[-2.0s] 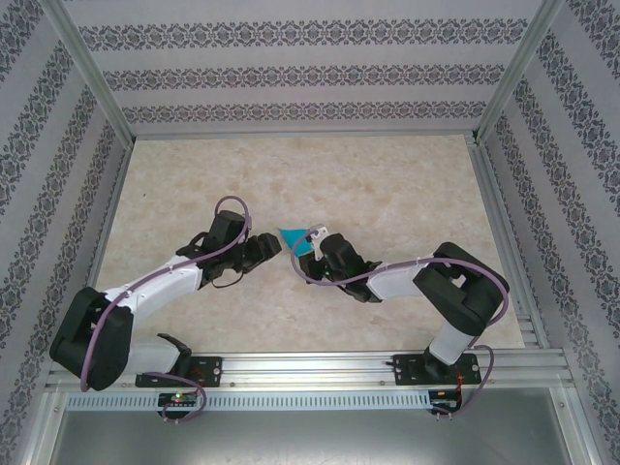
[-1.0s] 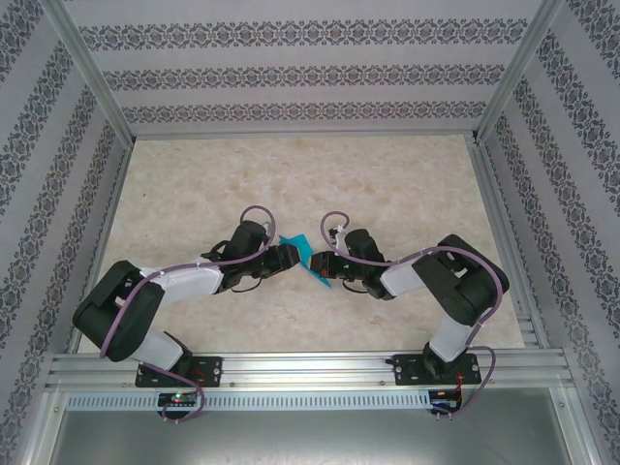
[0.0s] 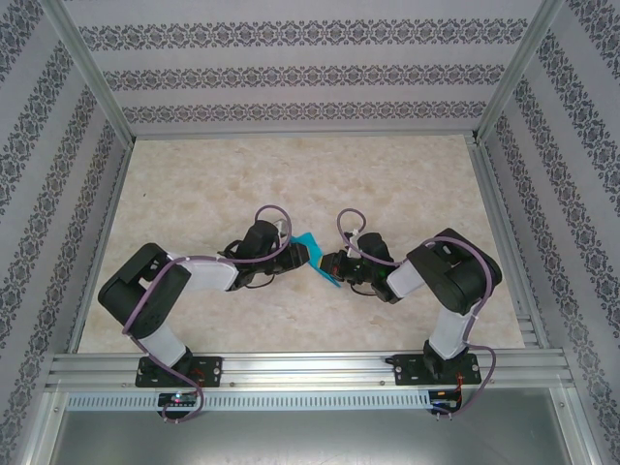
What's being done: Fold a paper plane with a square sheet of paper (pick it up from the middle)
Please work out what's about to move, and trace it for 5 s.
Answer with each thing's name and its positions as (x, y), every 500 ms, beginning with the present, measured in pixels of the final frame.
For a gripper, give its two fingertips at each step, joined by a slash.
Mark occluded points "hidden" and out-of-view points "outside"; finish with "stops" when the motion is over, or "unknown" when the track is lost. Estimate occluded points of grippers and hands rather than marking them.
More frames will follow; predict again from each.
robot's left gripper: (301, 258)/(308, 255) (306, 259)/(311, 257) (309, 258)/(312, 257) (310, 258)/(313, 257) (311, 257)/(313, 256) (310, 257)/(313, 257) (311, 258)/(313, 257) (311, 255)/(314, 254) (316, 255)/(320, 254) (318, 263)/(320, 262) (318, 262)/(320, 262)

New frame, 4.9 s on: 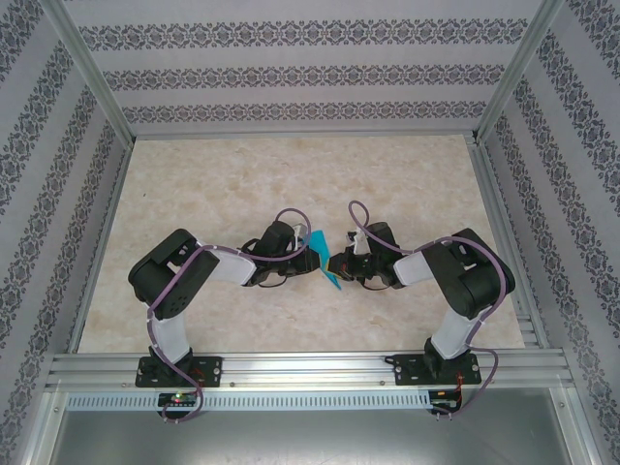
robot's right gripper: (324, 269)/(324, 270) (324, 269)/(324, 269) (323, 269)/(324, 270) (328, 273)/(329, 274) (328, 273)/(331, 275) (336, 284)/(339, 285) (335, 283)/(340, 284) (323, 270)/(325, 270) (324, 278)/(326, 278) (328, 281)/(329, 281) (331, 285)/(332, 285)

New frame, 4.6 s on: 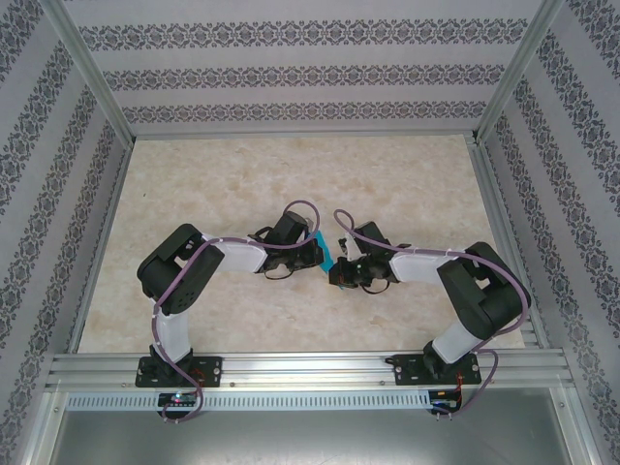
robot's left gripper: (320, 260)/(321, 259) (320, 260)/(321, 259) (320, 260)/(321, 259) (320, 260)/(321, 259) (320, 260)/(321, 259) (320, 260)/(321, 259) (320, 259)/(322, 258) (324, 264)/(326, 263) (326, 272)/(328, 271) (323, 270)/(324, 269) (313, 256)/(315, 256)
robot's right gripper: (329, 282)/(330, 282) (332, 282)/(334, 283) (331, 281)/(332, 282) (332, 284)/(333, 284) (338, 290)/(339, 291) (331, 279)/(332, 279) stops

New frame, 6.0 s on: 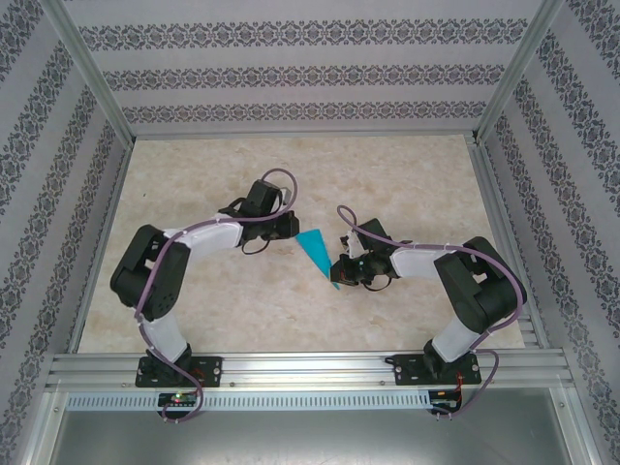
robot's left gripper: (295, 229)/(296, 229) (307, 246)/(309, 246) (321, 260)/(323, 260) (310, 247)/(312, 246) (299, 237)/(300, 237) (291, 229)/(292, 229) (274, 220)/(277, 219) (273, 223)/(288, 219) (307, 246)/(327, 244) (313, 252)/(321, 252) (315, 244)/(316, 244)
robot's right gripper: (330, 281)/(330, 282) (330, 282)/(330, 282) (330, 282)/(330, 282) (328, 282)/(329, 282) (326, 280)/(326, 281) (326, 280)/(326, 280) (326, 280)/(328, 280) (331, 243)/(348, 246) (359, 241)/(387, 249) (369, 238)/(396, 249) (370, 238)/(397, 250)

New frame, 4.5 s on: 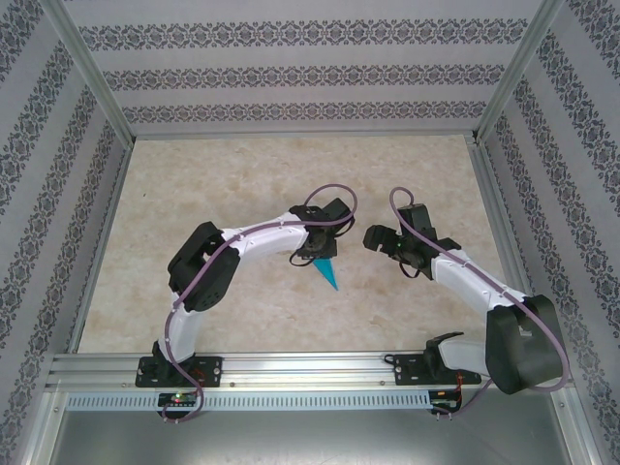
robot's left gripper: (313, 252)/(321, 252) (315, 244)/(316, 244) (316, 250)/(317, 250) (315, 257)/(315, 257) (308, 261)/(308, 261) (307, 261)/(308, 261) (305, 262)/(305, 262) stops
robot's right gripper: (369, 238)/(396, 249) (370, 238)/(397, 249) (362, 235)/(383, 245) (337, 255)/(348, 259) (318, 263)/(327, 265) (320, 261)/(330, 264) (320, 264)/(336, 268) (313, 263)/(330, 267) (315, 260)/(334, 265) (318, 265)/(335, 269) (319, 272)/(332, 274)

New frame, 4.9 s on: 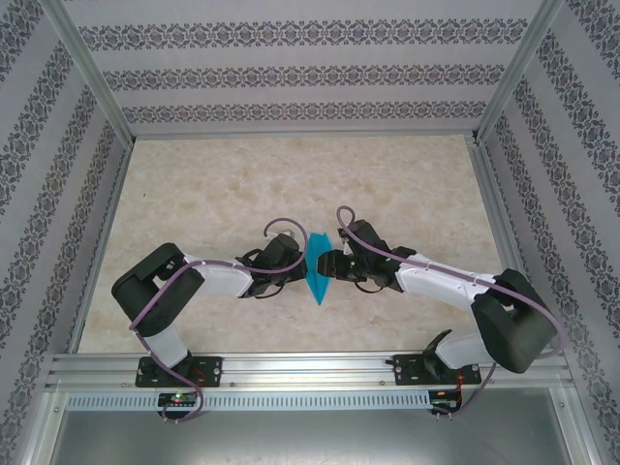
folded blue paper plane: (320, 264) (321, 264) (321, 264) (320, 264) (319, 265) (318, 267) (322, 269) (330, 268) (331, 268) (332, 236) (338, 211)
robot's left gripper: (302, 266)/(302, 266) (302, 266)/(302, 266) (302, 266)/(302, 266) (302, 266)/(302, 266) (303, 266)/(303, 266) (304, 266)/(304, 266) (291, 264)/(301, 261) (248, 262)/(275, 255) (238, 266)/(268, 259) (234, 266)/(269, 258) (230, 267)/(264, 258)
robot's right gripper: (319, 268)/(333, 270) (316, 279)/(327, 281) (317, 273)/(329, 276) (316, 280)/(328, 282) (308, 282)/(321, 284) (313, 282)/(322, 283) (322, 277)/(323, 277) (334, 271)/(334, 271) (332, 274)/(336, 274) (331, 262)/(333, 262) (344, 210)/(346, 210)

